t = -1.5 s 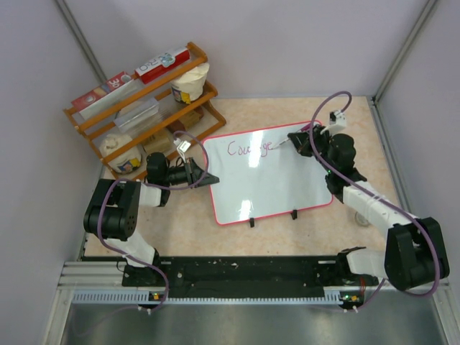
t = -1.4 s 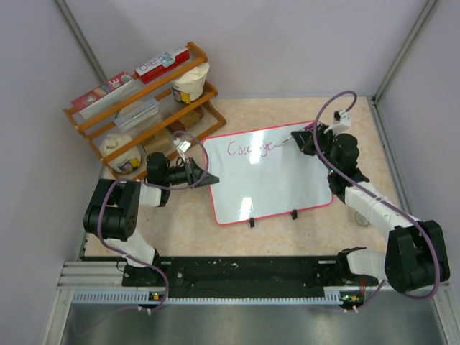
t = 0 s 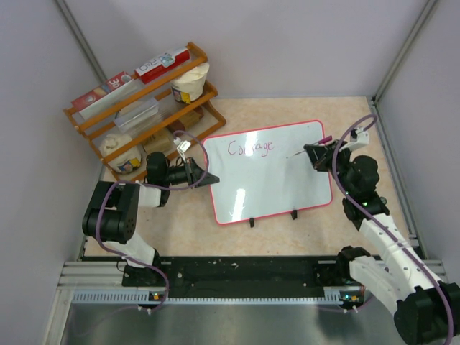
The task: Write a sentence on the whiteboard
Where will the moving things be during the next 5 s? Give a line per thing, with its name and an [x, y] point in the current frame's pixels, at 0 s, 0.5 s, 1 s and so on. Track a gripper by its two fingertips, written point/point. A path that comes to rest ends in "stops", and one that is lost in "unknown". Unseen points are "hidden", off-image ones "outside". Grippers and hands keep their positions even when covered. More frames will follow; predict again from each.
marker with magenta cap: [310, 147] [309, 150] [308, 152] [308, 153] stops
robot's right gripper: [308, 145]/[308, 145] [307, 147]/[307, 147] [306, 149]/[306, 149] [306, 150]/[306, 150] stops

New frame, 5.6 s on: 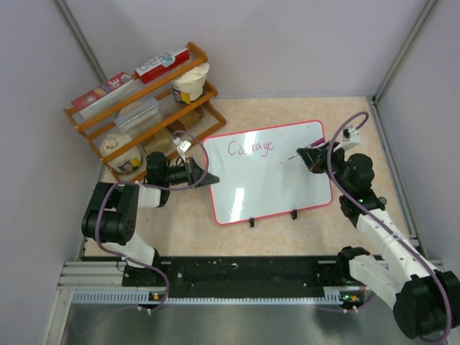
marker with magenta cap: [302, 152] [301, 146] [301, 138] [300, 129] stops
robot's right gripper: [300, 149]/[301, 149] [299, 144]/[300, 144] [299, 135]/[300, 135] [298, 126]/[298, 126] stops

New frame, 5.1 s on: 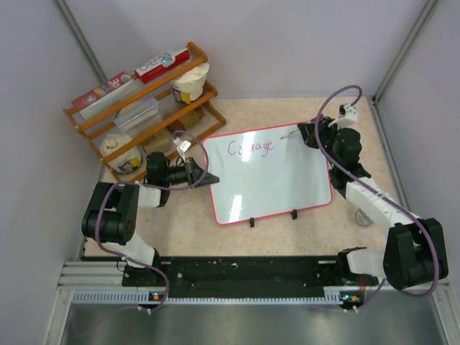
robot's right gripper: [301, 124]/[301, 124] [301, 124]/[301, 124] [301, 126]/[301, 126] [301, 131]/[301, 131] [303, 132]/[303, 132] [306, 130]/[306, 130] [308, 127]/[308, 127] [305, 126]/[306, 126] [305, 127]/[305, 127] [305, 132]/[306, 132] [308, 132]/[309, 132]

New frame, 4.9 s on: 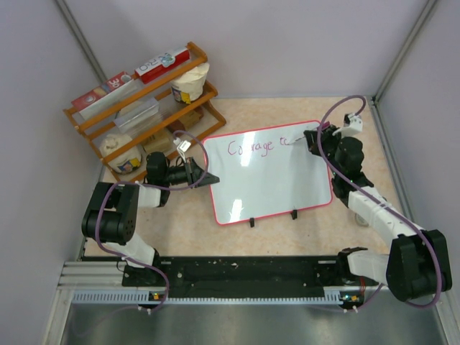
marker with magenta cap: [308, 134] [310, 132] [309, 128] [307, 128] [309, 128] [307, 141] [290, 152] [273, 159] [257, 159] [247, 158] [246, 157]
robot's right gripper: [308, 132]/[308, 132] [309, 128]/[310, 128] [308, 125]/[308, 125] [304, 126]/[304, 126] [308, 125]/[309, 125] [305, 138]/[305, 138] [286, 150]/[287, 150] [269, 156]/[270, 156] [250, 158]/[250, 158] [245, 155]/[246, 155] [243, 153]/[243, 153]

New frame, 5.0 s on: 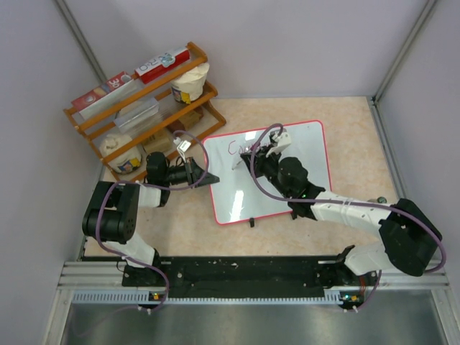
marker with magenta cap: [247, 157] [244, 158] [245, 159] [247, 161] [246, 163] [244, 163] [247, 160] [251, 158] [253, 156] [255, 155] [258, 153]
robot's right gripper: [243, 154]/[244, 153] [240, 155]/[240, 155] [242, 157]/[242, 157] [244, 159]/[244, 159] [242, 161]/[243, 161] [240, 161]/[241, 161] [249, 152]/[249, 152] [249, 155]/[249, 155] [250, 155]/[250, 155] [255, 153]/[256, 153] [256, 150]/[257, 150]

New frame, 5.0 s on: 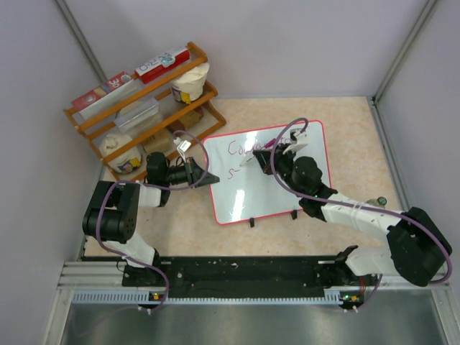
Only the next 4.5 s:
robot's right gripper: [256, 150]/[257, 150] [253, 149]/[253, 149] [253, 153]/[253, 153] [255, 160]/[255, 160] [257, 160]/[258, 160] [260, 156]/[261, 156] [264, 150]/[265, 150] [261, 152]/[262, 152] [259, 154]/[260, 154] [261, 158]/[261, 158]

